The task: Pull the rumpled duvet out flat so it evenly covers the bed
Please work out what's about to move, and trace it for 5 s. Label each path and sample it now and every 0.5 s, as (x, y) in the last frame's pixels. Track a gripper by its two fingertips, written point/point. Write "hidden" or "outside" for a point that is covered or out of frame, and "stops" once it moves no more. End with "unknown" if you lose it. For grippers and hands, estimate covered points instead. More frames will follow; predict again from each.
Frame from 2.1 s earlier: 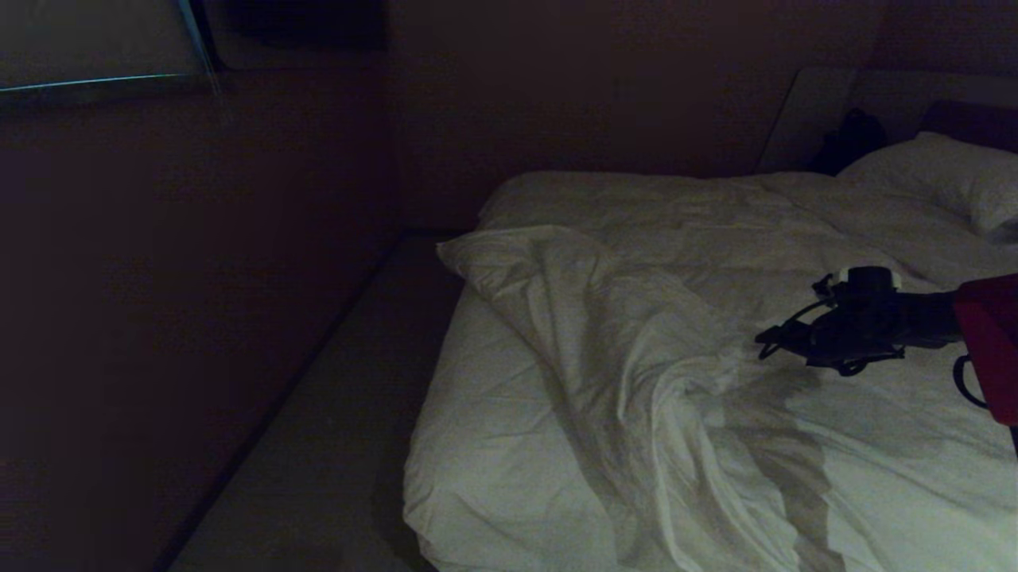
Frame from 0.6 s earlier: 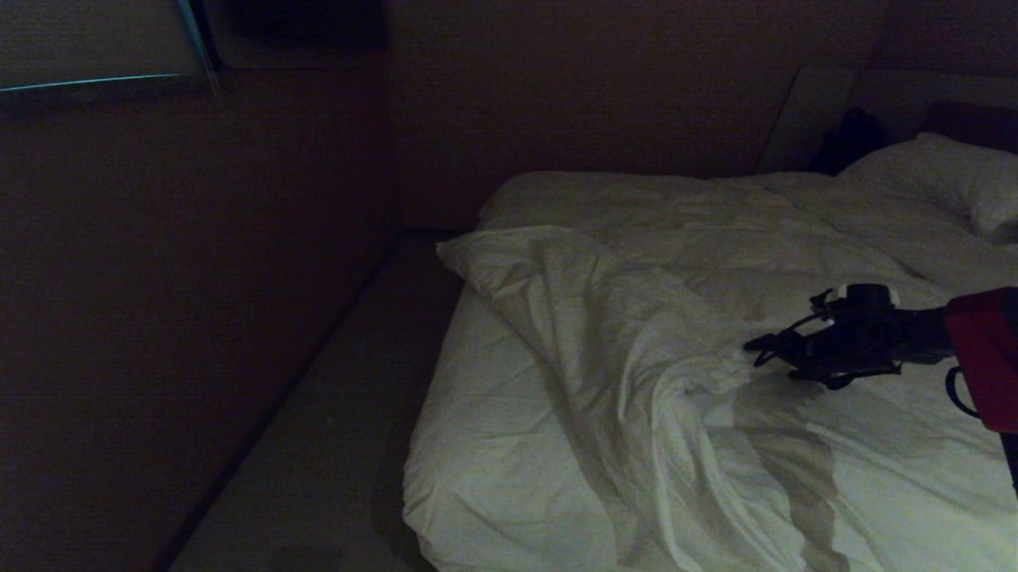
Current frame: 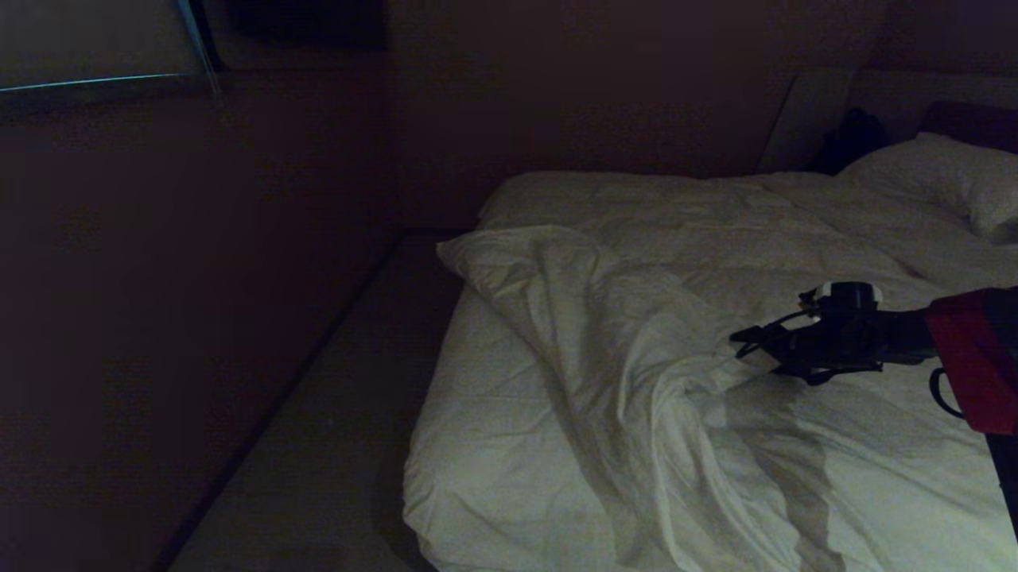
robot's right gripper: (726, 332)/(764, 359) (722, 328)/(759, 356) (721, 318)/(754, 349) (719, 316)/(751, 349) (717, 316)/(749, 348) (726, 323)/(741, 338) (733, 329)/(734, 329) (733, 306)/(734, 307) (714, 269)/(715, 270) (694, 247)/(694, 248) (651, 234)/(651, 235)

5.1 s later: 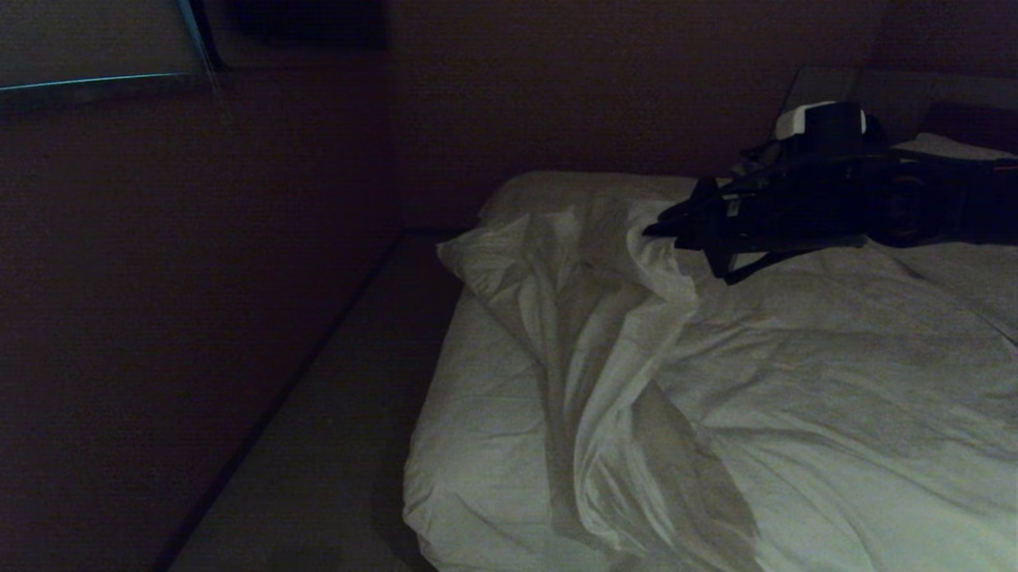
robot's right gripper: (641, 231)/(641, 231) (594, 216)/(595, 217) (534, 217)/(535, 218) (480, 230)/(481, 230) (430, 236)/(431, 237) (388, 239)/(389, 240) (358, 287)/(360, 287) (427, 307)/(428, 307) (523, 320)/(524, 320) (553, 330)/(554, 330) (554, 355)/(555, 355)

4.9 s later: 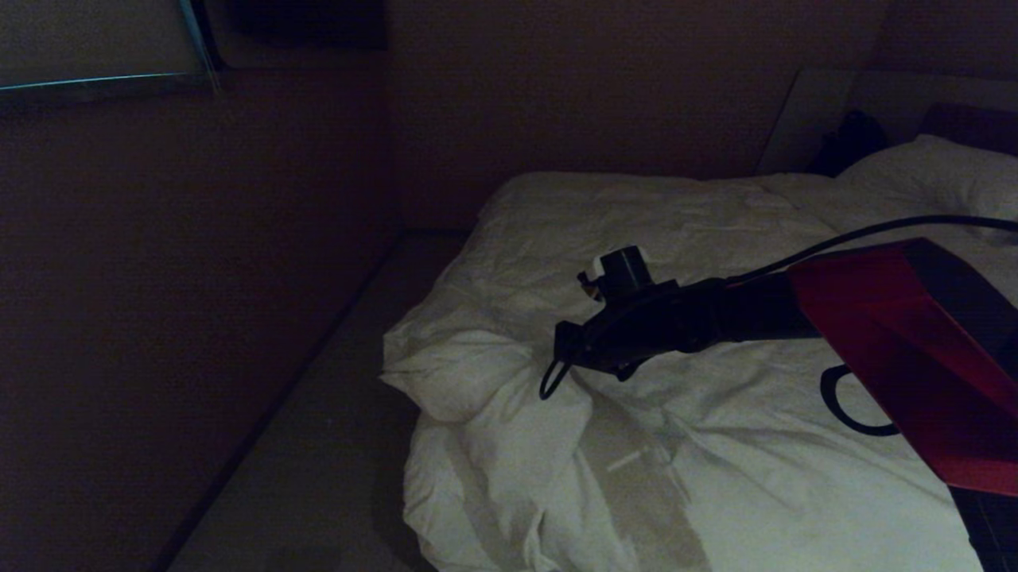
robot's right gripper: (554, 354)/(554, 354) (551, 358)/(559, 359) (537, 339)/(574, 348) (540, 289)/(590, 306) (563, 254)/(611, 274) (641, 217)/(641, 217) (832, 206)/(833, 206) (851, 180)/(851, 181) outside stops

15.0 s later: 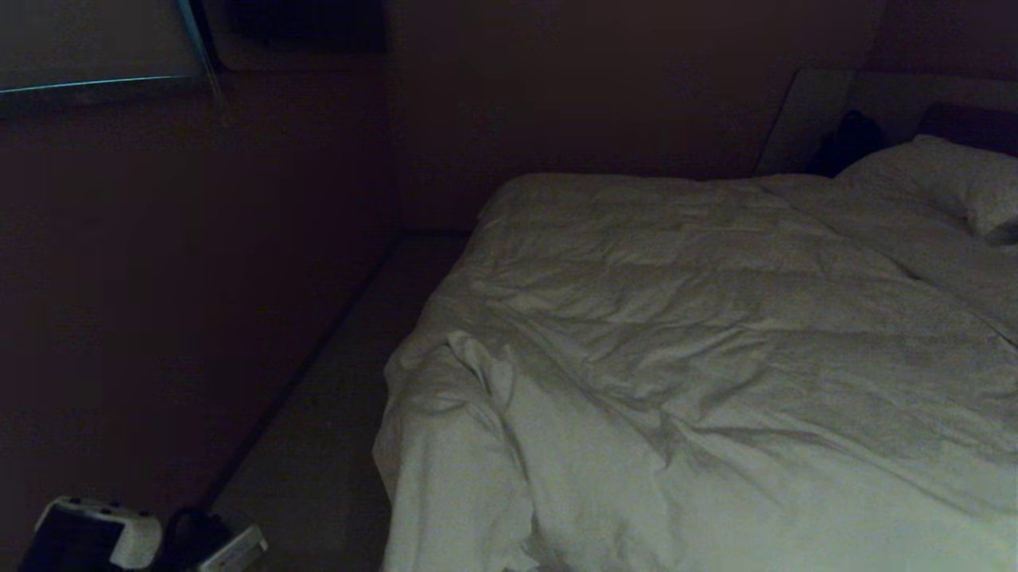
robot's left gripper: outside outside outside outside (363, 566)/outside (377, 559)/outside (376, 570)/outside outside outside (402, 568)/(406, 569) (368, 544)/(372, 545)

